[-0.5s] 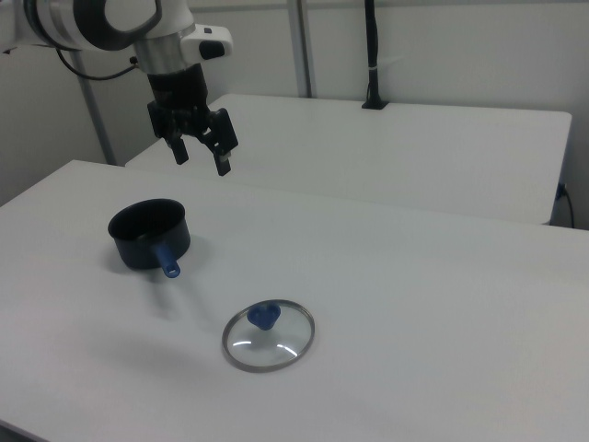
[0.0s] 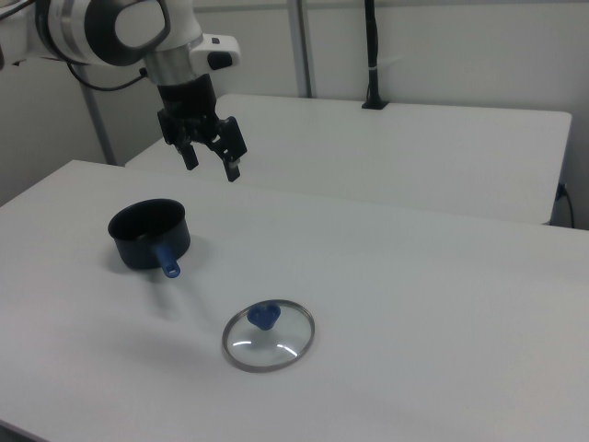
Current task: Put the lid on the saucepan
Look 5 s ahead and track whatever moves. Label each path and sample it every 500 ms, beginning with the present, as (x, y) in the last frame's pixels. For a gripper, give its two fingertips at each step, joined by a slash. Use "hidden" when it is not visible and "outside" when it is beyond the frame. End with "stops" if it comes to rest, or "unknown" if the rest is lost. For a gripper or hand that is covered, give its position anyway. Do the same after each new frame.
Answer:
glass lid with blue knob: (268, 334) (268, 334) (268, 334) (268, 334) (267, 335) (247, 306) (210, 251) (175, 201) (161, 204) (147, 207) (145, 212)
black two-finger gripper: (192, 168)/(234, 180) (218, 226)/(265, 229) (244, 284)/(296, 278) (259, 328)/(314, 316) (243, 323)/(293, 316) (218, 292)/(262, 287) (187, 235)/(223, 231) (157, 184)/(186, 182) (145, 190)/(171, 188) (132, 195)/(156, 194) (131, 200)/(154, 198)

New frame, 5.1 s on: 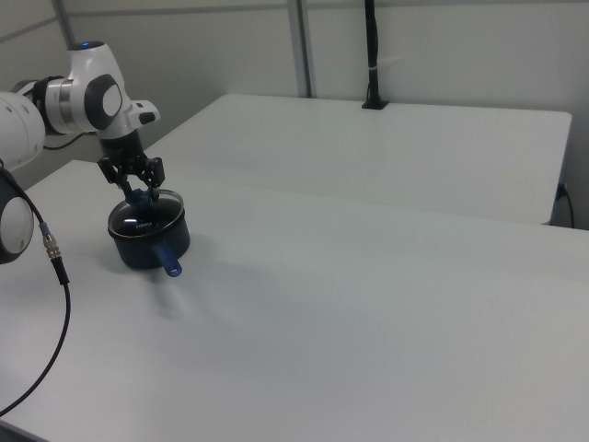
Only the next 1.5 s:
black two-finger gripper: (131, 201)/(155, 199) (124, 173)/(155, 173) (116, 145)/(155, 146) (121, 147)/(160, 155)

